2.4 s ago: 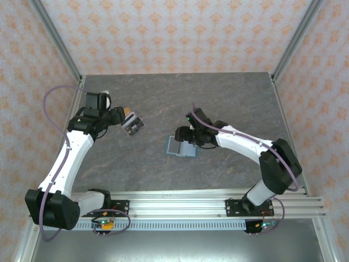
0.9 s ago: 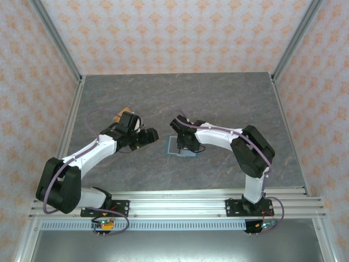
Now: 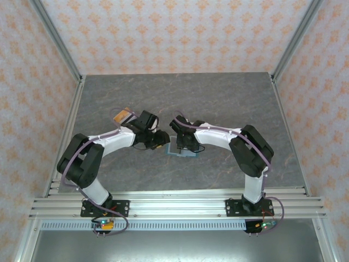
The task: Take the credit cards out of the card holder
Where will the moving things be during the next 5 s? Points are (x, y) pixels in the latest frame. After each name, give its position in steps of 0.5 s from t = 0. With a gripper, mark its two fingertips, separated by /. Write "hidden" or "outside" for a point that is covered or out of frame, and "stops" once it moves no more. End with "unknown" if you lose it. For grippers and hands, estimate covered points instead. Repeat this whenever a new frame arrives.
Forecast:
robot's left gripper: (163, 145)/(169, 142) (168, 147)/(172, 145) (170, 147)/(174, 145) (172, 147)/(174, 146) (169, 144)/(169, 144) (178, 145)/(186, 141) (175, 141)/(183, 137) (166, 142)/(173, 137) (168, 143)/(172, 140) (170, 143)/(174, 141) (172, 143)/(175, 142)
robot's right gripper: (183, 145)/(189, 146) (183, 145)/(189, 146) (183, 145)/(189, 146) (183, 145)/(189, 146) (184, 143)/(193, 145) (191, 143)/(200, 146) (192, 147)/(198, 148) (181, 141)/(185, 142) (185, 141)/(187, 141) (188, 142)/(189, 142) (187, 142)/(189, 142)

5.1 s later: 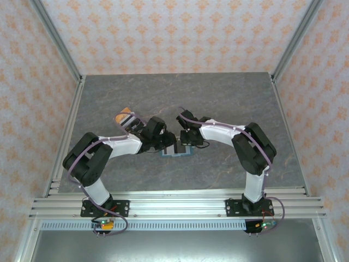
black credit card: (181, 146) (181, 146) (181, 145) (181, 145) (182, 145) (175, 146) (173, 146) (173, 146) (173, 146) (167, 143) (150, 131)
robot's left gripper: (172, 142)/(175, 141) (173, 143)/(176, 141) (174, 143)/(178, 141) (175, 143)/(178, 141) (176, 143)/(176, 142) (169, 143)/(169, 143) (169, 143)/(169, 143) (169, 144)/(170, 143) (171, 144)/(172, 144) (164, 140)/(164, 140) (144, 116)/(144, 116)
robot's right gripper: (187, 142)/(189, 142) (187, 142)/(189, 142) (187, 142)/(189, 142) (187, 142)/(189, 142) (187, 142)/(189, 143) (187, 142)/(188, 142) (181, 142)/(184, 142) (180, 147)/(182, 148) (179, 147)/(182, 148) (179, 143)/(185, 144) (186, 132)/(202, 135)

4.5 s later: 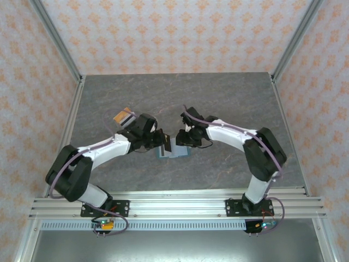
black credit card: (167, 143) (150, 131) (137, 122) (136, 124) (135, 126) (136, 127) (136, 129) (136, 129) hidden hidden hidden
robot's left gripper: (165, 140)/(165, 140) (144, 117)/(144, 117) (139, 111)/(139, 111) (135, 114)/(135, 114) (135, 119)/(135, 119) (134, 118)/(135, 119) (130, 115)/(136, 118) (118, 119)/(135, 118) (131, 136)/(143, 131) (143, 139)/(152, 136) (157, 144)/(160, 142)
robot's right gripper: (179, 144)/(185, 144) (186, 132)/(202, 135) (193, 131)/(210, 135) (194, 131)/(211, 134) (195, 131)/(212, 134) (195, 130)/(213, 134) (196, 130)/(213, 134) (178, 137)/(189, 137) (172, 143)/(177, 144) (170, 145)/(173, 145) (171, 144)/(173, 145)

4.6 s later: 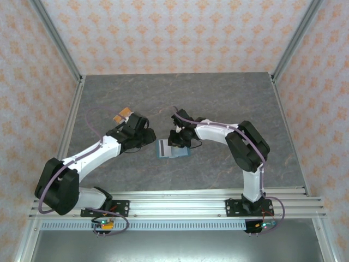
robot's left gripper: (146, 139)/(152, 136) (158, 144)/(161, 143) (160, 145)/(161, 144) (160, 144)/(161, 144) (161, 144)/(161, 144) (161, 144)/(161, 144) (160, 145)/(161, 144) (161, 144)/(161, 144) (161, 144)/(161, 144) (161, 145)/(161, 144) (160, 148)/(163, 146)

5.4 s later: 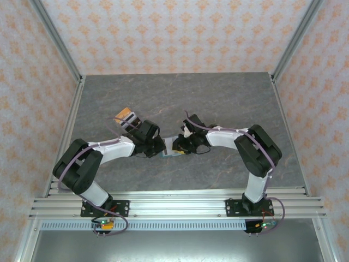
robot's right gripper: (173, 150)/(177, 151) (173, 150)/(176, 151) (174, 151)/(175, 151) (178, 150)/(178, 150) (179, 149)/(179, 149) (177, 148)/(181, 149) (177, 149)/(179, 149) (176, 148)/(178, 149) (177, 148)/(177, 148) (181, 147)/(181, 147) (181, 147)/(181, 147)

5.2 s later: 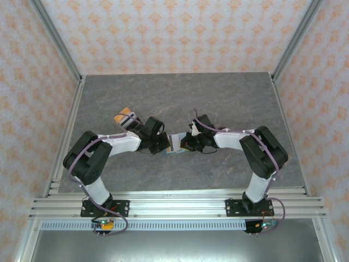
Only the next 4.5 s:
white card with black stripe: (174, 142) (174, 142) (174, 142) (177, 137) (180, 129) (175, 120) (169, 122) hidden hidden hidden
robot's left gripper: (168, 146)/(169, 146) (168, 146)/(168, 146) (169, 146)/(169, 146) (167, 146)/(169, 145) (163, 137)/(172, 130) (170, 124)/(175, 117) (171, 121)/(171, 121) (142, 111)/(142, 111) (133, 116)/(133, 117) (131, 119)/(131, 119)
robot's right gripper: (181, 147)/(181, 147) (177, 143)/(179, 144) (178, 144)/(180, 145) (182, 141)/(182, 141) (185, 132)/(185, 132) (180, 122)/(180, 122) (179, 123)/(183, 126) (185, 126)/(199, 130) (186, 128)/(202, 131) (186, 129)/(202, 132)

